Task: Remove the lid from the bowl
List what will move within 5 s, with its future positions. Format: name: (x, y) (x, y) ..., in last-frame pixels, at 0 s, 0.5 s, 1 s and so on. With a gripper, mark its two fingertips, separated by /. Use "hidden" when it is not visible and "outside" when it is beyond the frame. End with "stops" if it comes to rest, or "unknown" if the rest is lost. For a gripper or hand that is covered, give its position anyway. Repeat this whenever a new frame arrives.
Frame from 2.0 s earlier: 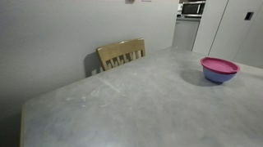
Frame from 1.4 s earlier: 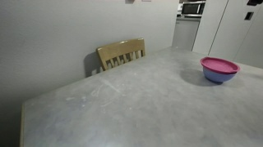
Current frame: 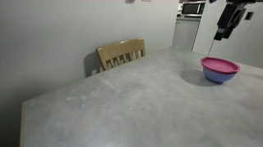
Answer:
gripper: (224, 37)/(218, 39) (229, 46)/(220, 50) (228, 48)/(219, 52) (234, 49)/(226, 53) (229, 55)/(228, 59) (222, 60)/(222, 64) (221, 59)/(216, 64) (221, 59)/(215, 64) (221, 60)/(213, 65) (219, 64)/(210, 69) (217, 68)/(209, 73)

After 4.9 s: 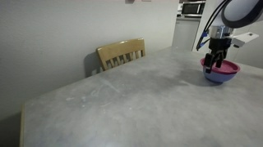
pink plastic lid: (220, 66) (219, 66) (218, 66) (217, 64) (216, 63) (209, 61) (198, 59) (185, 67) (175, 80) (173, 87) (171, 91)
gripper: (218, 67)/(209, 73) (214, 68)/(208, 72) (213, 68)/(207, 71) (209, 68)/(208, 68) (209, 67)/(208, 68) (205, 60)/(204, 62) (196, 58)/(195, 60) (178, 61)/(177, 62) (170, 77)/(169, 78) (168, 83)/(167, 83) (167, 84)/(164, 86)

